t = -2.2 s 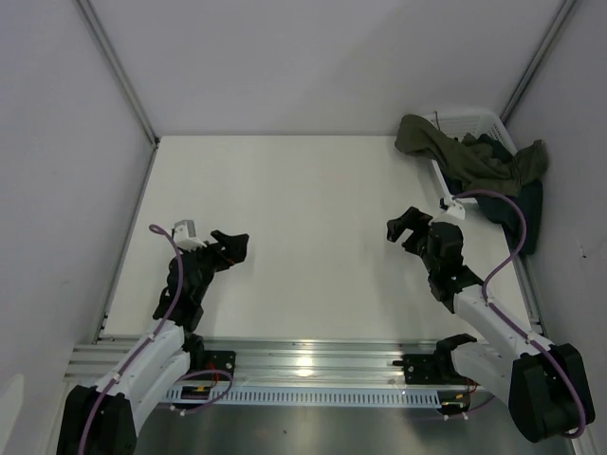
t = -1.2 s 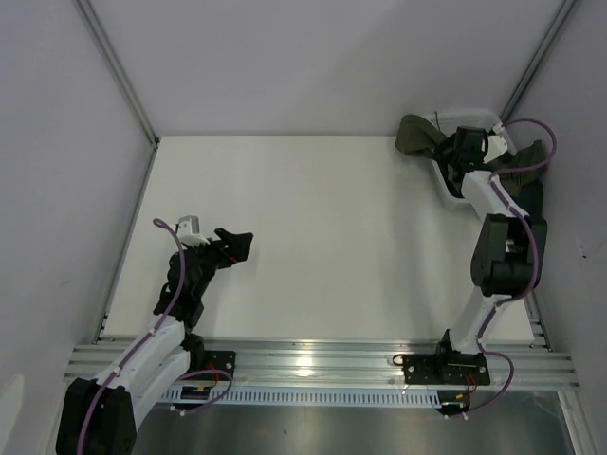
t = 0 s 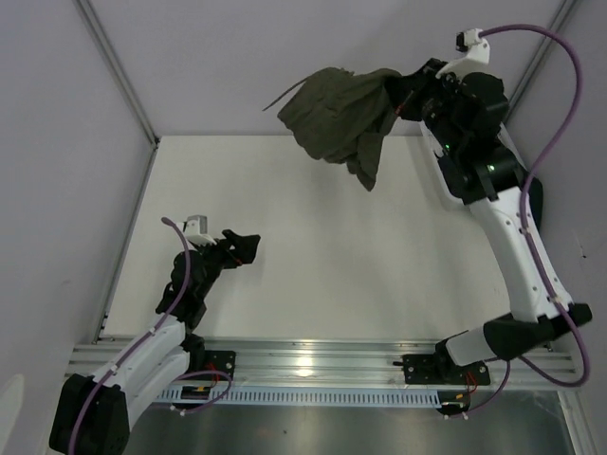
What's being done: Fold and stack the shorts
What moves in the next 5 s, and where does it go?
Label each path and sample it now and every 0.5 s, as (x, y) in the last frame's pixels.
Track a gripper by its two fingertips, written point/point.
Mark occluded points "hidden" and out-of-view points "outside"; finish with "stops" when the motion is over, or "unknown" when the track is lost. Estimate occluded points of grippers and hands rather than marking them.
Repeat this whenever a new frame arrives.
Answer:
olive green shorts: (341, 118) (368, 286) (368, 287) (368, 287) (368, 287) (367, 283) (358, 269) (348, 256) (348, 256) (348, 256) (350, 250)
robot's left gripper: (233, 239)/(257, 235) (224, 237)/(249, 232) (232, 240)/(256, 236) (265, 243)/(286, 249) (275, 249)/(294, 256) (277, 250)/(297, 258) (278, 248)/(297, 257) (279, 248)/(299, 257) (279, 249)/(299, 258) (278, 249)/(299, 258) (287, 250)/(308, 263)
robot's right gripper: (390, 81)/(390, 81) (374, 201)/(397, 209) (375, 238)/(400, 242) (398, 257)/(421, 265) (402, 279)/(425, 291) (410, 281)/(431, 296) (377, 245)/(393, 254) (374, 215)/(394, 229) (369, 216)/(385, 228) (369, 223)/(382, 233) (376, 226)/(376, 226)

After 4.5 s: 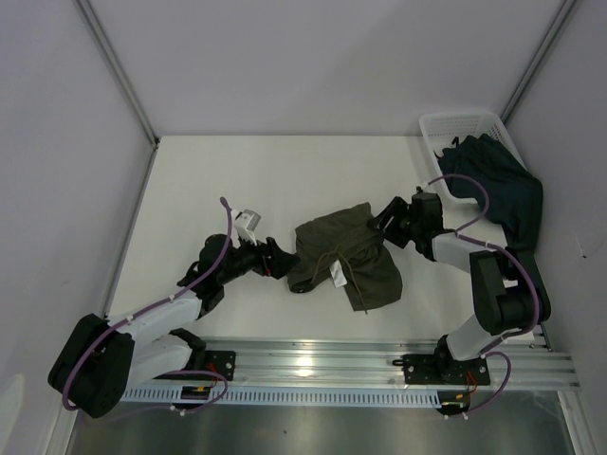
olive green shorts: (348, 256) (350, 250) (352, 244) (353, 243) (353, 243) (353, 243) (353, 243) (356, 241) (364, 236) (372, 231) (357, 238)
robot's left gripper: (278, 249)/(299, 258) (286, 250)/(306, 262) (293, 253)/(317, 268) (288, 249)/(314, 263) (288, 251)/(315, 267) (293, 252)/(319, 269) (299, 266)/(321, 290) (300, 264)/(315, 280) (305, 273)/(305, 273) (313, 265)/(313, 265) (288, 244)/(288, 244)
robot's right gripper: (369, 223)/(382, 233) (375, 227)/(375, 227) (379, 201)/(385, 207) (375, 212)/(390, 224) (370, 212)/(383, 224) (374, 216)/(374, 216) (375, 217)/(375, 217) (374, 218)/(374, 218) (374, 219)/(374, 219) (385, 191)/(385, 191) (436, 181)/(436, 181)

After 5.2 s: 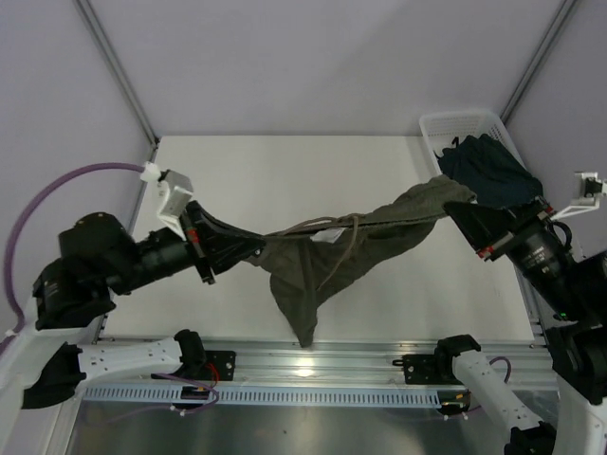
olive green shorts: (345, 246) (343, 225) (351, 196) (398, 257) (407, 285) (392, 266) (378, 247) (374, 242) stops
robot's left gripper: (267, 237)/(267, 237) (281, 206)/(281, 206) (247, 207)/(247, 207) (232, 214)/(232, 214) (304, 233)/(316, 245) (321, 246)/(339, 267) (341, 251)/(370, 278) (352, 244)/(382, 268) (360, 238)/(391, 259) (351, 237)/(379, 250) (347, 253)/(368, 263)
robot's right gripper: (448, 196)/(448, 196) (416, 156)/(416, 156) (435, 162)/(435, 162) (468, 204)/(468, 204) (409, 179)/(409, 179) (403, 166)/(403, 166) stops

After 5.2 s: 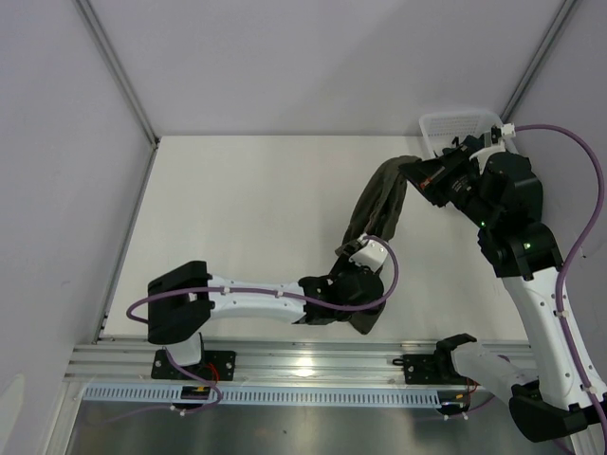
olive green shorts: (372, 242) (373, 240) (364, 255) (346, 258) (332, 229) (333, 208) (349, 275) (342, 243) (337, 220) stops
robot's left gripper: (349, 257)/(363, 264) (359, 261)/(359, 261) (328, 268)/(328, 268) (295, 236)/(295, 236) (284, 196)/(284, 196) (258, 221)/(258, 221) (287, 216)/(287, 216) (290, 206)/(293, 205) (228, 185)/(249, 169) (237, 197)/(256, 180) (252, 176)/(270, 159)
robot's right gripper: (402, 166)/(402, 166) (403, 164)/(403, 164) (435, 179)/(435, 179) (443, 194)/(443, 194) (398, 163)/(398, 163) (438, 190)/(438, 190) (412, 174)/(412, 174) (370, 161)/(370, 161) (343, 158)/(367, 169) (282, 231)/(301, 227) (273, 278)/(288, 273)

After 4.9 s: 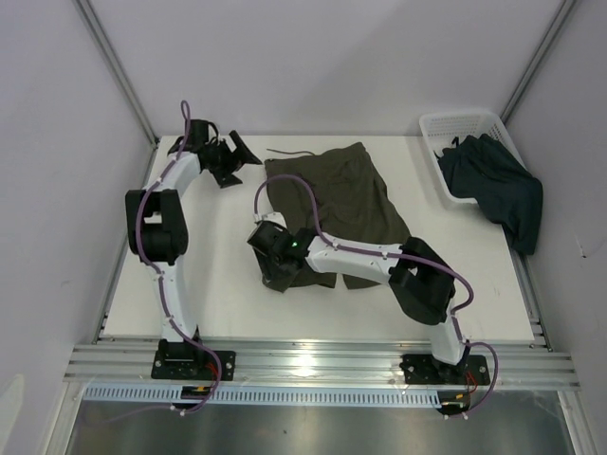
olive green shorts: (337, 220) (339, 226) (340, 233) (341, 237) (332, 245) (315, 246) (305, 244) (303, 244) (300, 244) (302, 236) (305, 226)
robot's left gripper: (244, 181)/(262, 164) (266, 184)/(284, 168) (265, 201)/(283, 185) (263, 214)/(278, 202) (267, 202)/(267, 202) (258, 186)/(258, 186) (250, 183)/(250, 183) (244, 189)/(244, 189) (238, 191)/(238, 191) (228, 203)/(228, 203) (221, 243)/(221, 243)
robot's right gripper: (271, 275)/(288, 268) (279, 282)/(279, 282) (297, 309)/(297, 309) (303, 313)/(303, 313) (294, 323)/(294, 323) (262, 360)/(276, 337) (338, 282)/(356, 281) (385, 279)/(402, 285) (386, 283)/(397, 289) (396, 227)/(396, 227) (384, 160)/(384, 160)

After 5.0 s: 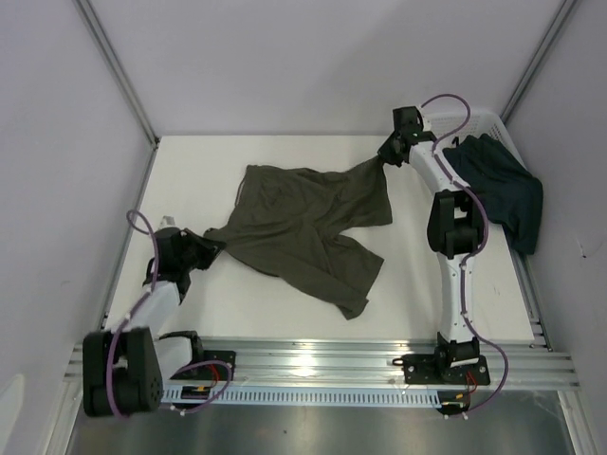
olive green shorts: (305, 226) (303, 227) (301, 228) (299, 230) (303, 231) (306, 233) (307, 233) (307, 233) (307, 233) (306, 237) (305, 238)
robot's left gripper: (223, 244)/(223, 244) (218, 252)/(218, 252) (218, 253)/(218, 253) (218, 257)/(218, 257) (217, 257)/(217, 257) (218, 258)/(218, 258) (219, 258)/(219, 258) (219, 259)/(219, 259) (219, 259)/(219, 259) (220, 261)/(220, 261) (207, 247)/(207, 247)
robot's right gripper: (383, 159)/(383, 159) (383, 159)/(397, 170) (388, 209)/(396, 214) (366, 268)/(377, 271) (370, 264)/(370, 264) (392, 258)/(392, 258) (377, 260)/(391, 265) (344, 301)/(357, 294) (349, 322)/(361, 314) (353, 323)/(353, 323) (348, 334)/(348, 334)

